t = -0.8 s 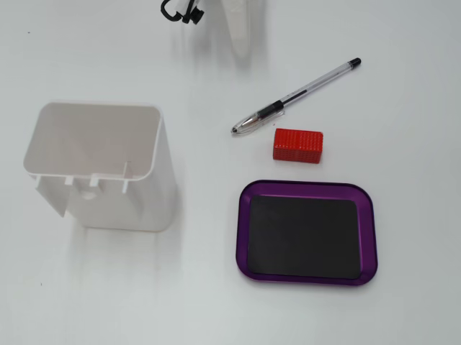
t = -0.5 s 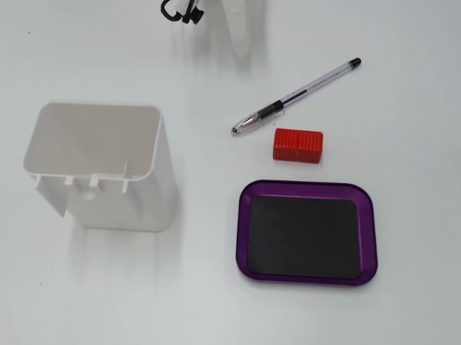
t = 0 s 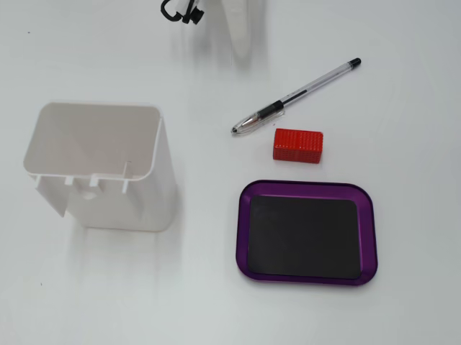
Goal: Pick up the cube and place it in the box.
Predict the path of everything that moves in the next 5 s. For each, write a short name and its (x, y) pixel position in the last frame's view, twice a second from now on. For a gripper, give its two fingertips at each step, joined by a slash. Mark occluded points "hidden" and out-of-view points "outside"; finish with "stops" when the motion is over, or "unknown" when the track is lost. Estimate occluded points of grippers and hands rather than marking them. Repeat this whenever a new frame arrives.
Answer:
red block: (297, 146) (297, 146) (297, 146) (297, 146) (296, 133) (296, 121) (336, 122) (341, 163) (331, 196) (340, 252) (340, 252)
clear pen with black trim: (295, 98) (295, 98) (295, 98) (295, 98) (288, 88) (282, 78) stops
white robot gripper: (242, 58)/(242, 60) outside outside (306, 147)/(300, 111) (304, 142)/(298, 112) (302, 138)/(296, 112) (349, 137)/(334, 118) (355, 178)/(337, 157) (344, 211)/(328, 187) (335, 201)/(319, 180) outside

